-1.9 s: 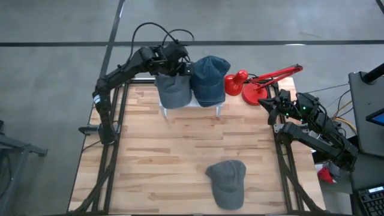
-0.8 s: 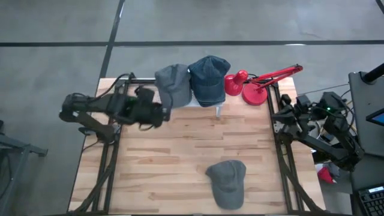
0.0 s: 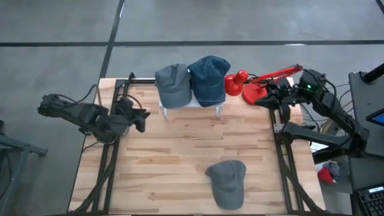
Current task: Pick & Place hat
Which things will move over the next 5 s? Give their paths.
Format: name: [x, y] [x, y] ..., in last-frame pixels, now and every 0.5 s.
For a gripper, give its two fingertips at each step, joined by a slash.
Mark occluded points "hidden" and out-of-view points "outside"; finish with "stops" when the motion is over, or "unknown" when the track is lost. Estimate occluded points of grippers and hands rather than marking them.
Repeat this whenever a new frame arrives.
gray baseball cap: [227, 183] [227, 183] [227, 183] [227, 183] [227, 183] [227, 183] [227, 183] [227, 183] [227, 184] [227, 185] [215, 170]
robot's left gripper: [146, 109]/[150, 112] [142, 107]/[145, 110] [140, 109]/[143, 113] [139, 110]/[141, 115] stops
robot's right gripper: [254, 103]/[254, 103] [234, 110]/[234, 110] [228, 138]/[228, 138] [224, 161]/[224, 161] [228, 181]/[228, 181] [233, 186]/[233, 186] [230, 188]/[236, 185] [229, 186]/[240, 182] [224, 184]/[237, 180] [226, 187]/[233, 185] [225, 180]/[225, 180]

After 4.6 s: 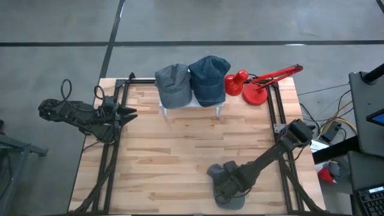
gray baseball cap: [227, 185] [212, 166] [196, 148] [188, 107] [188, 74] [179, 65] [172, 65] [164, 70] [154, 74] stops
robot's left gripper: [140, 112]/[141, 117] [140, 112]/[142, 117] [143, 115]/[145, 120] [143, 114]/[145, 119] [140, 106]/[143, 110] [138, 103]/[142, 106] [137, 101]/[141, 105] [137, 91]/[140, 96] [141, 90]/[144, 96] [156, 88]/[161, 94] [148, 85]/[153, 90]
robot's right gripper: [227, 186]/[232, 184] [222, 177]/[222, 177] [201, 149]/[201, 149] [194, 109]/[194, 109] [193, 77]/[194, 77] [181, 70]/[181, 70] [177, 67]/[177, 67] [169, 78]/[169, 78] [161, 75]/[162, 75] stops

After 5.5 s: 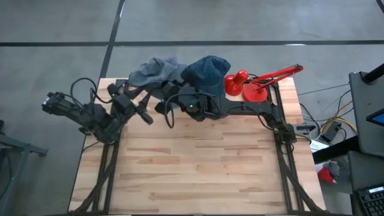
gray baseball cap: [153, 77] [152, 81] [150, 83] [147, 90] [147, 90] [146, 91] [146, 91] [146, 91] [147, 91] [147, 91] [150, 88]
robot's left gripper: [144, 84]/[150, 88] [141, 82]/[148, 87] [139, 81]/[151, 89] [141, 81]/[154, 90] [142, 80]/[157, 89] [145, 80]/[154, 85] [153, 83]/[155, 84] [153, 83]/[155, 84] [154, 83]/[154, 83] [153, 82]/[153, 82] [150, 79]/[150, 79]
robot's right gripper: [161, 79]/[161, 79] [161, 83]/[161, 83] [159, 84]/[159, 84] [154, 91]/[154, 90] [155, 91]/[155, 91] [156, 92]/[156, 92] [156, 93]/[156, 93] [155, 93]/[156, 93] [156, 93]/[156, 93] [158, 92]/[160, 88] [163, 93]/[165, 86]

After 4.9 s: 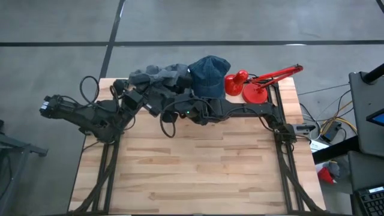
gray baseball cap: [149, 89] [153, 83] [158, 83] [163, 80] [169, 77] [172, 77] [173, 81] stops
robot's left gripper: [151, 81]/[151, 81] [146, 73]/[146, 73] [150, 72]/[150, 72] [154, 69]/[154, 69] [163, 64]/[163, 64] [167, 63]/[167, 63] [170, 66]/[170, 66] [168, 67]/[168, 67] [172, 70]/[172, 71] [168, 68]/[172, 69] [168, 66]/[173, 68]
robot's right gripper: [161, 92]/[164, 85] [177, 98]/[179, 91] [193, 90]/[196, 85] [205, 101]/[206, 97] [220, 105]/[220, 103] [226, 107]/[226, 105] stops

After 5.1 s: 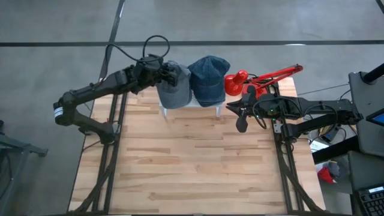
robot's left gripper: [168, 65]/[173, 67] [167, 62]/[173, 64] [163, 53]/[169, 55] [144, 55]/[150, 58] [141, 73]/[146, 76] [155, 91]/[157, 95] [145, 96]/[146, 101] [144, 102]/[145, 106] [147, 105]/[148, 109] stops
robot's right gripper: [226, 107]/[226, 105] [226, 107]/[226, 105] [226, 107]/[226, 105] [226, 107]/[226, 105] [226, 107]/[226, 105] [226, 107]/[226, 105] [228, 106]/[228, 104] [232, 107]/[233, 105] [234, 109]/[234, 108] [235, 111]/[235, 109] [243, 109]/[244, 108]

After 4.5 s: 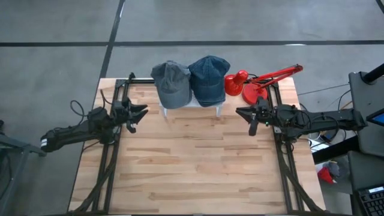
robot's right gripper: [235, 111]/[235, 109] [243, 109]/[244, 108] [246, 111]/[246, 109] [249, 112]/[249, 111] [248, 113]/[248, 111] stops

